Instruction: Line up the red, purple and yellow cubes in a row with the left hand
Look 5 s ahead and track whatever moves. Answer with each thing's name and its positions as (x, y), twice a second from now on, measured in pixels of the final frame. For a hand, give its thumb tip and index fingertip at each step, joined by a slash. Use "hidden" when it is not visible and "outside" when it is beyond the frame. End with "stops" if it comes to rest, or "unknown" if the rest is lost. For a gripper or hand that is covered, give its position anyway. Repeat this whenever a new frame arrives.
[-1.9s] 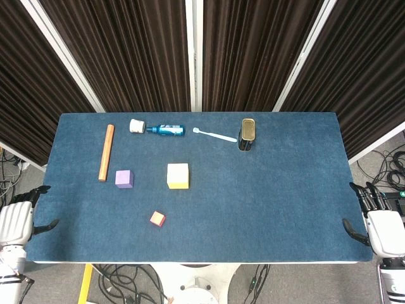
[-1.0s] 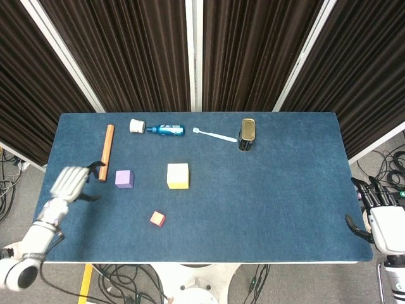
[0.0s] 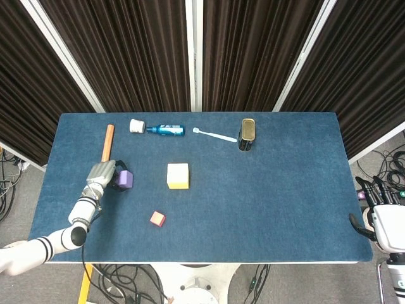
purple cube: (125, 179) (137, 175) (148, 175) (154, 177) (155, 177) (156, 177) (159, 177) (165, 178) stops
left robot hand: (125, 189)/(127, 170) (137, 185)/(137, 167) (147, 184)/(149, 166) (155, 185)/(156, 167) (150, 185)/(155, 155) (135, 181)/(139, 146) (151, 180)/(156, 146) (156, 181)/(161, 146) (146, 181)/(154, 148) (153, 215)/(166, 195) (157, 227)/(169, 209)
right robot hand: (350, 214)/(356, 177) (351, 215)/(357, 179) (358, 216)/(365, 179) (363, 217)/(371, 180) (364, 216)/(373, 180) (361, 215)/(370, 179) (364, 215)/(372, 179) (365, 217)/(375, 180) (363, 217)/(371, 180) (362, 219)/(369, 182) (360, 219)/(367, 182)

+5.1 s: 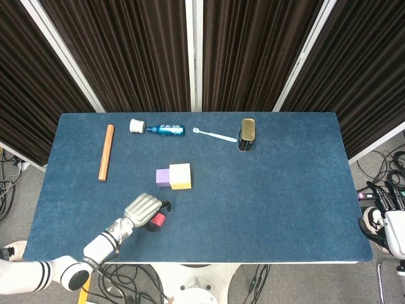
red cube: (158, 219) (158, 219) (153, 215) (137, 195) (139, 181) (142, 180) (145, 180) stops
left robot hand: (158, 229)/(169, 211) (158, 229)/(164, 215) (151, 224)/(158, 210) (137, 204)/(142, 190) (140, 189)/(144, 175) (144, 187)/(147, 174) (146, 187)/(149, 173) (139, 185)/(143, 163) (127, 180)/(134, 151) (139, 180)/(144, 149) (142, 180)/(147, 150)

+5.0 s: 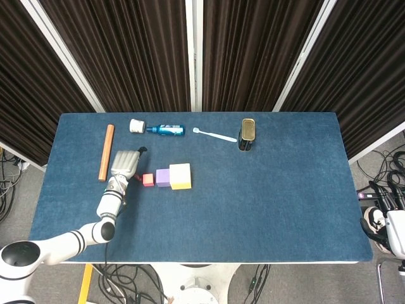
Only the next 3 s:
left robot hand: (142, 181)/(147, 150) (145, 182)/(148, 151) (144, 182)/(147, 151) (146, 184)/(151, 153) (146, 183)/(151, 151) (140, 182)/(144, 147) (98, 184)/(96, 148)

